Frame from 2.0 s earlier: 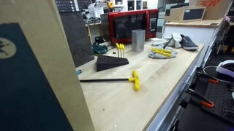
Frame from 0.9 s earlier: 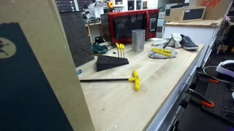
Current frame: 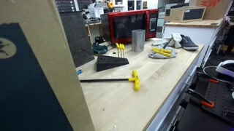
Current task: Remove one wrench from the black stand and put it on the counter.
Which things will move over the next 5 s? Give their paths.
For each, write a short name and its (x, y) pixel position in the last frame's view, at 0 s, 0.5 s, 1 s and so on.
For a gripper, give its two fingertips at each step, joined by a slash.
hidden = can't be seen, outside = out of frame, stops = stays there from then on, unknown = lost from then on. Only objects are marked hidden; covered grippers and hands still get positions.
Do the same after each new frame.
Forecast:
gripper: (182, 1)/(174, 0) (182, 1)/(174, 0) (182, 1)/(174, 0) (182, 1)/(174, 0) (182, 1)/(174, 0) (178, 5)/(170, 4) (159, 14)/(150, 14) (155, 17)/(146, 17) (155, 19)/(145, 19) (142, 29)/(131, 30) (133, 37)/(121, 39)

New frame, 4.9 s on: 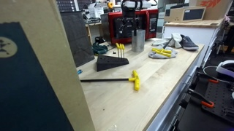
small yellow T-handle wrench: (118, 49) (118, 49) (118, 49) (118, 50) (118, 50) (118, 48) (119, 37) (127, 27) (142, 28) (159, 40) (176, 44)
gripper: (135, 36)/(123, 37) (128, 37)/(116, 38) (123, 41)/(111, 43) (119, 44)/(111, 45) (116, 45)/(114, 45) (118, 43)/(116, 43) (118, 32)/(116, 32) (124, 18)/(122, 18) (141, 17)/(139, 18) (154, 33)/(152, 34) (171, 41)/(170, 43)

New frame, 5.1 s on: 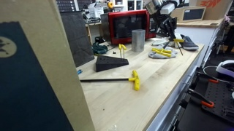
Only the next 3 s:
small yellow T-handle wrench: (179, 45) (184, 29) (176, 24) (164, 30) (158, 42) (157, 48) (156, 51)
gripper: (173, 40)/(172, 41) (178, 25)/(177, 27) (171, 21)/(170, 23) (160, 27)/(159, 29) (155, 39)/(153, 41) (154, 38)/(149, 46) (152, 29)/(140, 36)

